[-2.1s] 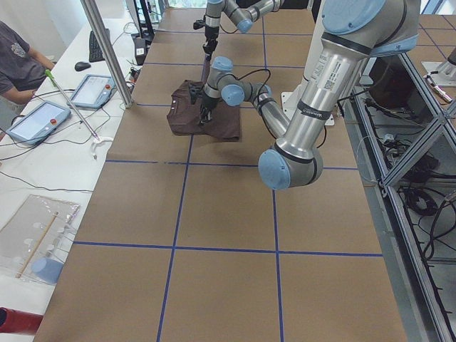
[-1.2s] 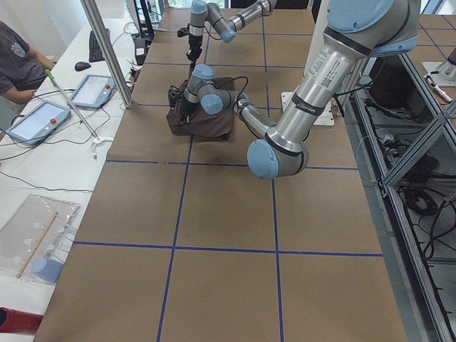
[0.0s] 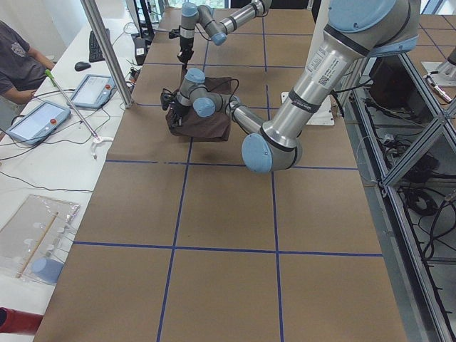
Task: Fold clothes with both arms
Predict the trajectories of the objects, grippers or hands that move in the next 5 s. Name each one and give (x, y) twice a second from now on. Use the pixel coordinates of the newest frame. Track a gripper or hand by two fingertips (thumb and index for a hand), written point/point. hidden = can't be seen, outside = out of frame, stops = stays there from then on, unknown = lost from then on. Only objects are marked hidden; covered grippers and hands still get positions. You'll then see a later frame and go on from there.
dark brown cloth: (199, 108) (198, 108) (197, 108) (197, 108) (197, 108) (197, 108) (197, 108) (197, 108) (199, 108) (205, 106) (224, 101)
robot's left gripper: (172, 129)/(172, 129) (168, 128)/(168, 128) (167, 128)/(167, 128) (166, 129)/(166, 128) (167, 133)/(165, 120) (168, 128)/(166, 115) (168, 122)/(166, 108) (169, 121)/(167, 107) (169, 121)/(167, 107) (169, 120)/(167, 106) (170, 116)/(168, 102)
robot's right gripper: (185, 69)/(185, 69) (182, 68)/(182, 68) (181, 69)/(181, 69) (180, 70)/(181, 69) (177, 70)/(184, 67) (194, 74)/(201, 70) (220, 81)/(225, 76) (224, 83)/(229, 78) (228, 81)/(229, 79) (242, 80)/(242, 80) (279, 77)/(279, 77)

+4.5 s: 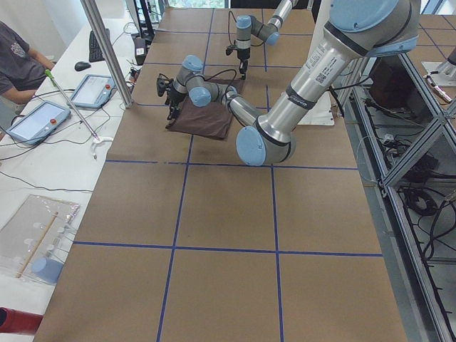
dark brown cloth: (206, 105) (225, 100) (243, 95) (243, 95) (243, 95) (243, 95) (243, 95) (243, 95) (241, 95) (234, 98) (221, 104)
robot's left gripper: (169, 120)/(167, 106) (170, 115)/(168, 101) (191, 114)/(189, 100) (232, 120)/(225, 107) (241, 127)/(233, 116) (242, 129)/(235, 119) (243, 131)/(236, 122) (240, 127)/(239, 125) (240, 124)/(240, 123) (220, 125)/(220, 124) (182, 125)/(182, 125)
robot's right gripper: (244, 80)/(244, 80) (282, 77)/(282, 76) (284, 75)/(285, 72) (251, 65)/(255, 63) (241, 61)/(246, 60) (240, 61)/(245, 60) (240, 61)/(245, 60) (240, 61)/(245, 60) stops

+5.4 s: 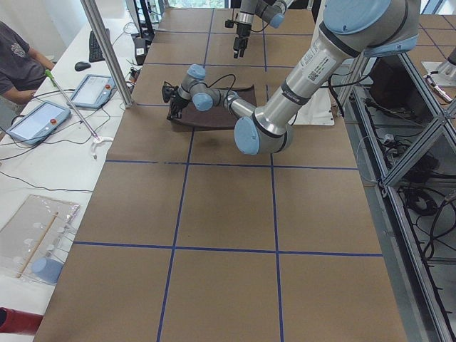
robot's left gripper: (170, 120)/(170, 120) (162, 126)/(162, 120) (163, 120)/(162, 107) (179, 116)/(180, 102) (187, 115)/(188, 102) (187, 116)/(188, 102) (187, 115)/(188, 102) (188, 115)/(190, 101) (189, 115)/(190, 101) (189, 113)/(190, 100) (189, 111)/(191, 97)
robot's right gripper: (236, 60)/(241, 59) (235, 61)/(240, 59) (233, 69)/(235, 64) (237, 82)/(236, 73) (241, 89)/(240, 78) (244, 92)/(243, 81) (246, 93)/(245, 82) (247, 92)/(246, 81) (246, 90)/(245, 79) (241, 86)/(241, 74) (234, 81)/(235, 70)

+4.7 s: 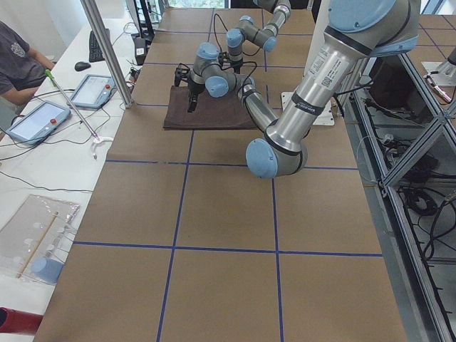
robot's left gripper: (189, 112)/(191, 98) (190, 111)/(191, 98) (214, 125)/(210, 110) (244, 129)/(236, 116) (257, 128)/(248, 116) (258, 129)/(250, 118) (258, 131)/(250, 121) (256, 128)/(251, 122) (254, 124)/(254, 124) stops
robot's right gripper: (238, 83)/(239, 72) (232, 81)/(233, 70) (232, 77)/(232, 68) (233, 73)/(233, 64) (232, 70)/(232, 62) (232, 69)/(232, 61) (232, 68)/(232, 61) (232, 68)/(232, 60) (232, 68)/(232, 60) (233, 68)/(234, 60) (241, 79)/(247, 73)

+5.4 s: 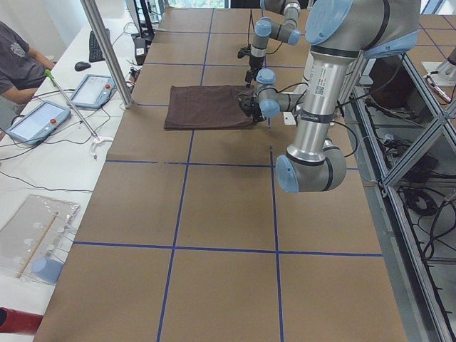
robot's right gripper: (248, 88)/(255, 82) (246, 94)/(254, 87) (245, 96)/(253, 89) (247, 98)/(254, 90) (248, 98)/(256, 90) stops

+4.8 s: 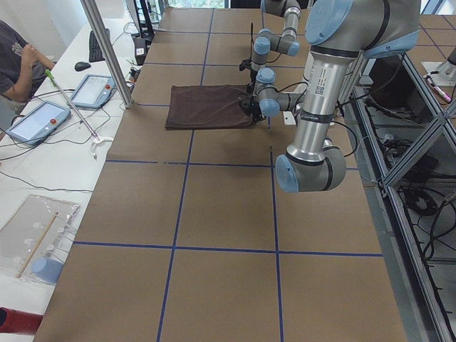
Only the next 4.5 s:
dark brown cloth: (211, 108) (211, 107) (211, 107) (212, 107) (218, 106) (224, 105) (227, 105) (220, 105) (212, 105) (209, 105)
person's hand: (26, 47)/(31, 46) (18, 45)/(22, 43) (10, 44)/(13, 39) (2, 42)/(4, 36) stops
robot's left gripper: (254, 121)/(254, 120) (254, 121)/(254, 120) (254, 121)/(254, 120) (255, 120)/(254, 120) (256, 118)/(255, 117) (267, 110)/(267, 109) (267, 104)/(267, 103) (240, 99)/(239, 98) (210, 102)/(210, 102) (197, 108)/(197, 107)
robot's right gripper: (251, 98)/(257, 92) (250, 97)/(255, 92) (250, 95)/(251, 94) (249, 94)/(249, 94) (252, 92)/(252, 92) (265, 88)/(265, 88) (258, 84)/(259, 84) (232, 80)/(233, 80) (210, 82)/(211, 82) (198, 86)/(198, 86)

